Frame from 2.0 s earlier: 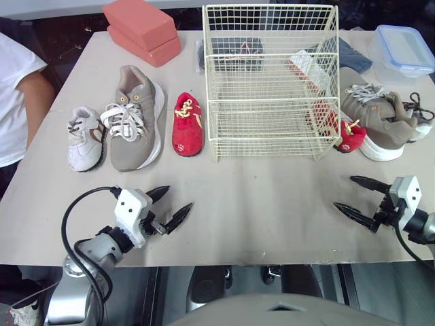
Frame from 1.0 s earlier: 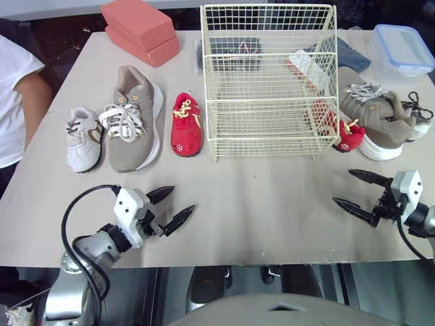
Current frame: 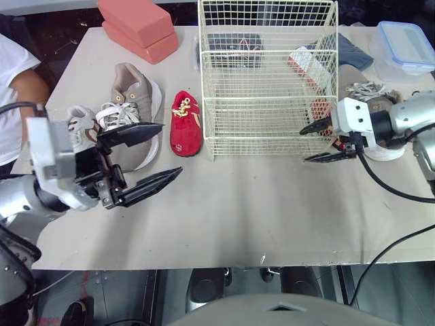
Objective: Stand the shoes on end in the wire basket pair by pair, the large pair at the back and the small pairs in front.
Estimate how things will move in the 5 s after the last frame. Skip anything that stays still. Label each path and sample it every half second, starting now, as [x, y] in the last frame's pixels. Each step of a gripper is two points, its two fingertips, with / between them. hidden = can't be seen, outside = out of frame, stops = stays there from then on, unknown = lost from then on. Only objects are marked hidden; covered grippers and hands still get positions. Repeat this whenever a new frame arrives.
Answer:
cream wire basket: [268, 79] [259, 75] [258, 75] [262, 74] stops
large taupe sneaker: [372, 113] [371, 111] [371, 111] [371, 111] [371, 111] [371, 111] [371, 111] [371, 111] [371, 111] [376, 101] [399, 52]
left gripper: [164, 126]/[182, 168] [162, 124]/[181, 168] [159, 121]/[178, 164] [153, 121]/[172, 162] [151, 121]/[170, 162] [156, 118]/[175, 160] [172, 114]/[189, 159] [195, 110]/[208, 159] [205, 107]/[217, 155] [208, 113]/[219, 163] [204, 112]/[212, 160]
right gripper: [299, 133]/[304, 160] [291, 132]/[290, 139] [288, 131]/[287, 139] [288, 133]/[287, 140] [287, 131]/[286, 138] [309, 123]/[304, 135] [364, 103]/[347, 130] [412, 109]/[387, 132] [412, 117]/[394, 128] [398, 110]/[392, 114] [420, 68]/[416, 72]

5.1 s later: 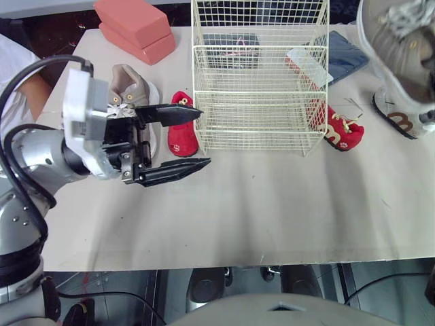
large taupe sneaker: [404, 42] [328, 52] [257, 120] [248, 122] [239, 124] [230, 126] [241, 99] [251, 71] [256, 71] [264, 63] [277, 41]
left gripper: [203, 112]/[211, 160] [188, 93]/[195, 144] [175, 72]/[179, 130] [185, 88]/[186, 134] [194, 104]/[193, 137] [204, 120]/[200, 140] [212, 93]/[213, 113] [220, 67]/[227, 87] [222, 70]/[232, 89] [218, 66]/[232, 87] [207, 51]/[225, 78]
right gripper: [424, 60]/[421, 64] [368, 54]/[364, 58] [325, 120]/[322, 125] [311, 122]/[312, 117] [296, 124]/[303, 110] [282, 126]/[294, 103] [297, 74]/[297, 71] [311, 22]/[300, 40] [302, 30]/[292, 38] [296, 34]/[287, 36] outside

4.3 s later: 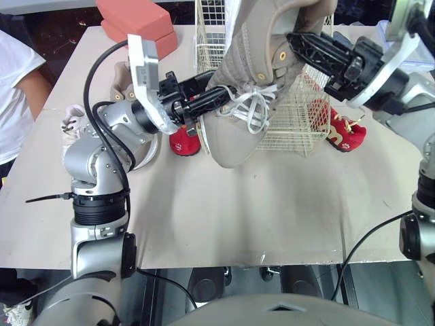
large taupe sneaker: [258, 71] [272, 49] [285, 27] [299, 5] [300, 20] [302, 35] [305, 37] [291, 42] stops
large taupe sneaker: [133, 118] [131, 119] [129, 120] [127, 120] [128, 120] [130, 120] [130, 120] [124, 121] stops
left gripper: [223, 71]/[235, 90] [211, 57]/[228, 82] [200, 42]/[221, 73] [188, 28]/[213, 65] [180, 27]/[207, 61] [171, 27]/[200, 58] [172, 27]/[201, 58] [166, 39]/[194, 67] [136, 43]/[165, 67] [62, 84]/[90, 87] [85, 104]/[101, 101]
right gripper: [296, 34]/[287, 36] outside outside outside outside [318, 19]/[314, 29] [326, 14]/[326, 19] [341, 3]/[326, 5] [370, 0]/[309, 16] [273, 48]/[252, 95] [257, 49]/[241, 104]

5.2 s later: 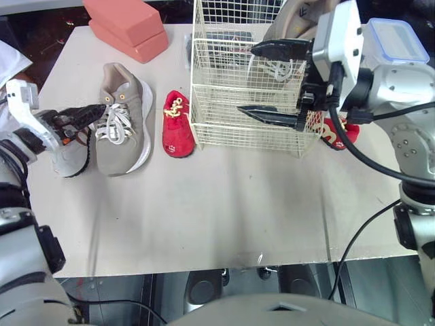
large taupe sneaker: [124, 121] [122, 120] [112, 84] [118, 12] [208, 3] [222, 5] [229, 14] [225, 32] [222, 36] stops
left gripper: [94, 113]/[106, 107] [98, 113]/[104, 117] [85, 80]/[86, 83] [54, 14]/[52, 4] outside outside [207, 6]/[213, 2] [211, 10]/[231, 14] [190, 2]/[224, 14] [184, 20]/[210, 56] [203, 85]/[215, 125]
right gripper: [250, 50]/[237, 108] [251, 47]/[238, 106] [257, 36]/[241, 95] [274, 13]/[251, 66] [302, 0]/[274, 37] [331, 1]/[296, 35] [326, 2]/[284, 41] [331, 0]/[287, 37] [333, 0]/[291, 37] [379, 55]/[340, 79] [376, 118]/[348, 133]

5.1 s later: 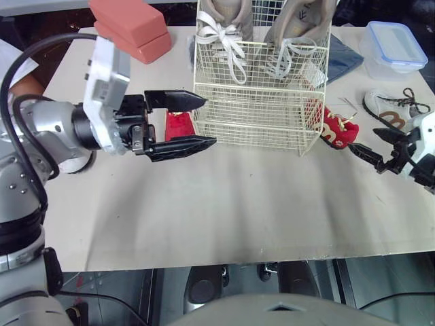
small red shoe: [332, 123] [348, 104] [365, 85] [364, 74] [292, 96] [247, 121] [228, 134] [228, 124] [233, 98] [242, 66] [250, 60]
left gripper: [207, 101]/[217, 140] [207, 102]/[217, 141] [206, 103]/[216, 143] [203, 102]/[212, 142] [191, 91]/[193, 133] [201, 97]/[202, 135] [216, 113]/[220, 138] [217, 115]/[223, 130] [216, 93]/[226, 106] [217, 66]/[231, 79] [223, 61]/[239, 73]
right gripper: [372, 130]/[347, 144] [384, 115]/[365, 126] [395, 99]/[383, 108] [394, 88]/[387, 96] [343, 96]/[339, 109] [296, 110]/[293, 118] [267, 121]/[263, 118] [268, 117]/[264, 89] [283, 110]/[289, 56] [289, 82]/[293, 63] [283, 49]/[269, 65]

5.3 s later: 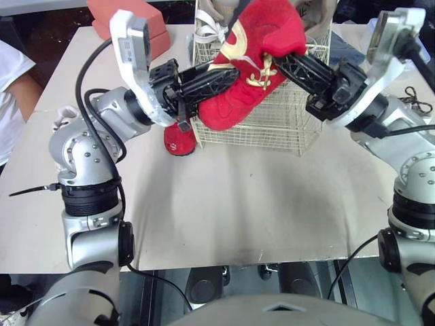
large taupe sneaker: [295, 41] [295, 41] [295, 41] [304, 41] [304, 41] [300, 41] [304, 41] [301, 41] [301, 41] [301, 41] [298, 42]
large taupe sneaker: [222, 39] [222, 39] [222, 39] [230, 39] [232, 39] [228, 39] [232, 39] [229, 39] [229, 39] [229, 39] hidden
small red shoe: [251, 61] [272, 26] [295, 37] [307, 72] [304, 84] [300, 84] [304, 84] [301, 84] stops
small red shoe: [178, 122] [178, 122] [178, 122] [183, 122] [184, 122] [181, 123] [184, 122] [181, 122] [171, 98] [147, 19] [204, 30]
left gripper: [224, 60]/[239, 72] [218, 61]/[229, 94] [207, 65]/[219, 101] [197, 68]/[214, 99] [201, 73]/[219, 107] [163, 70]/[183, 94] [141, 113]/[162, 115] [171, 120]/[180, 115] [162, 99]/[163, 95] [127, 8]/[121, 2] [183, 7]/[187, 12]
right gripper: [281, 52]/[274, 59] [307, 0]/[300, 4] [319, 24]/[311, 35] [325, 63]/[319, 71] [330, 69]/[310, 82] [345, 58]/[315, 88] [268, 91]/[254, 141] [273, 81]/[254, 128] [273, 72]/[251, 117] [267, 51]/[243, 78] [259, 29]/[243, 38]

